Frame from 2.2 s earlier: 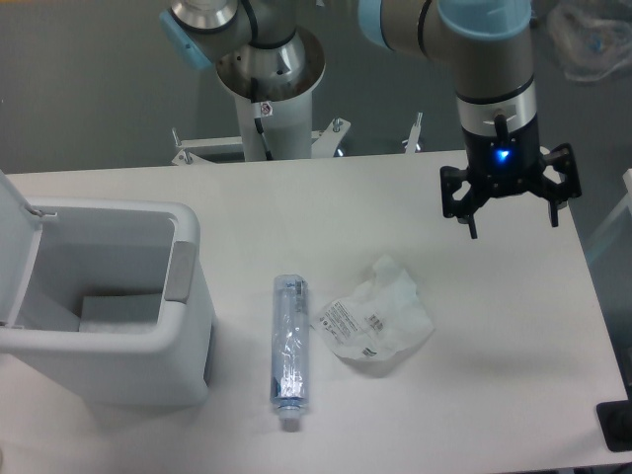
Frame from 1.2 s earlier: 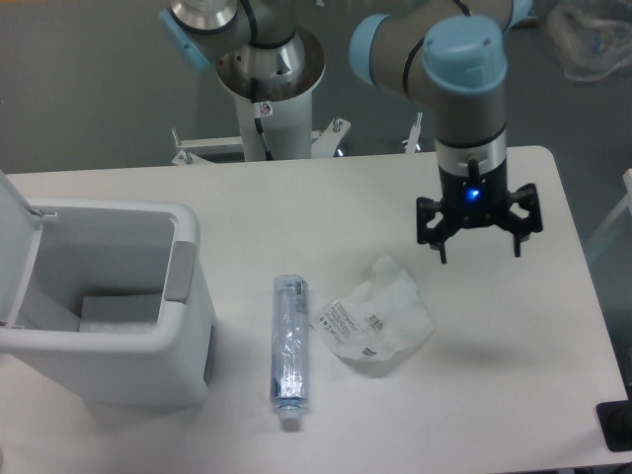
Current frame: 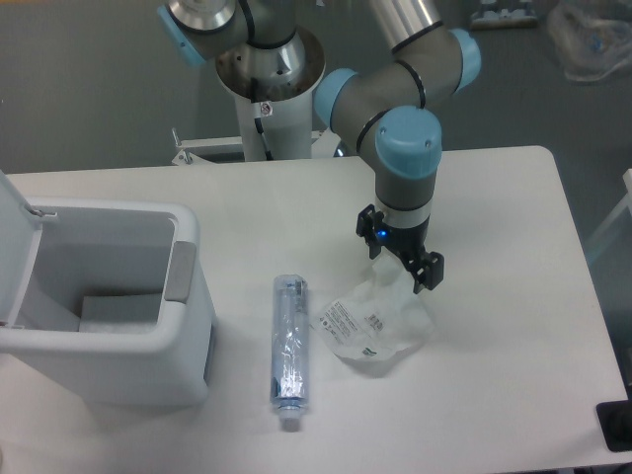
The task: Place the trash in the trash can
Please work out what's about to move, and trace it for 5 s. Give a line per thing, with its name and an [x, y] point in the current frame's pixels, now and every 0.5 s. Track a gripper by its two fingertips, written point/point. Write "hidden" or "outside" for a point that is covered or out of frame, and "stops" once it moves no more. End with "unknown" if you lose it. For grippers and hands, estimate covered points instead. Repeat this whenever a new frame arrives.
white plastic wrapper: [375, 315] [375, 315] [375, 315] [375, 316] [373, 318] [373, 320] [386, 320] [399, 321] [370, 312] [224, 285] [117, 276]
gripper: [419, 287]/[378, 255] [396, 306]/[360, 270] [390, 315]/[357, 279] [391, 321]/[358, 284] [391, 322]/[358, 286] [385, 318]/[365, 296] [380, 310]/[379, 308] [417, 309]/[417, 309] [384, 300]/[384, 300] [267, 272]/[267, 272] [81, 256]/[81, 256]

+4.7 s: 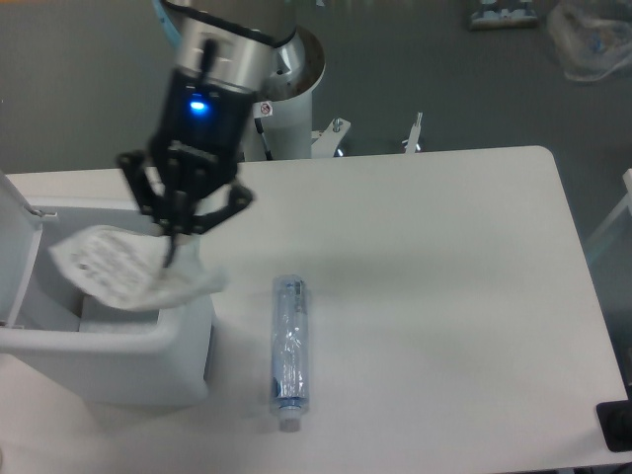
white plastic wrapper: [131, 270] [106, 281] [82, 292] [65, 301] [80, 302] [102, 310] [120, 316] stops
gripper: [167, 263]/[167, 263] [59, 266]/[59, 266] [65, 283]/[65, 283] [97, 287]/[97, 287] [115, 289]/[112, 288] [133, 278]/[77, 250] [149, 249]/[86, 223] [346, 262]/[267, 252] [410, 356]/[340, 353] [396, 395]/[333, 391] [361, 418]/[301, 411]

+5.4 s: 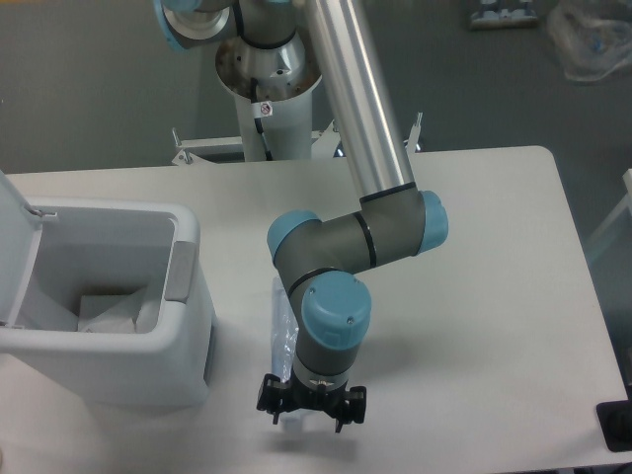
clear plastic bottle: [289, 351] [289, 351] [289, 351] [289, 351] [291, 351] [340, 341] [358, 304] [279, 253] [161, 249] [85, 279] [84, 292]
gripper: [338, 427]/[281, 420] [322, 429]/[267, 421] [318, 425]/[270, 417] [308, 425]/[276, 420] [300, 423]/[281, 421] [364, 429]/[343, 428] [439, 377]/[413, 381] [296, 299]/[264, 300] [158, 293]/[125, 291] [55, 342]/[25, 337] [49, 368]/[20, 363]

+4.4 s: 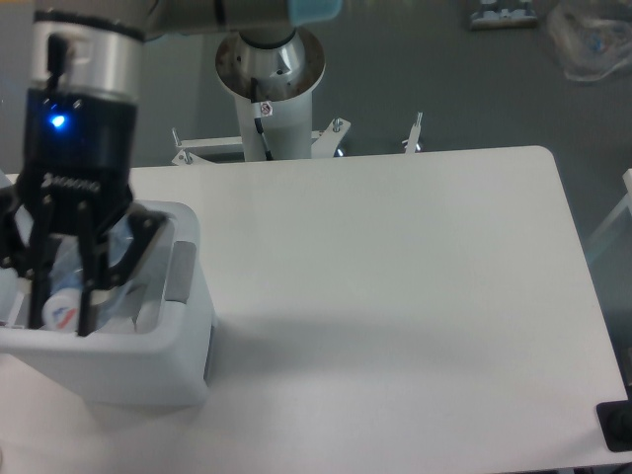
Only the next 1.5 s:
clear plastic bottle: [87, 275] [77, 294] [109, 284] [111, 282]
gripper: [67, 336]/[37, 331] [44, 366]/[15, 360] [56, 355]/[1, 342] [195, 340]/[97, 329]

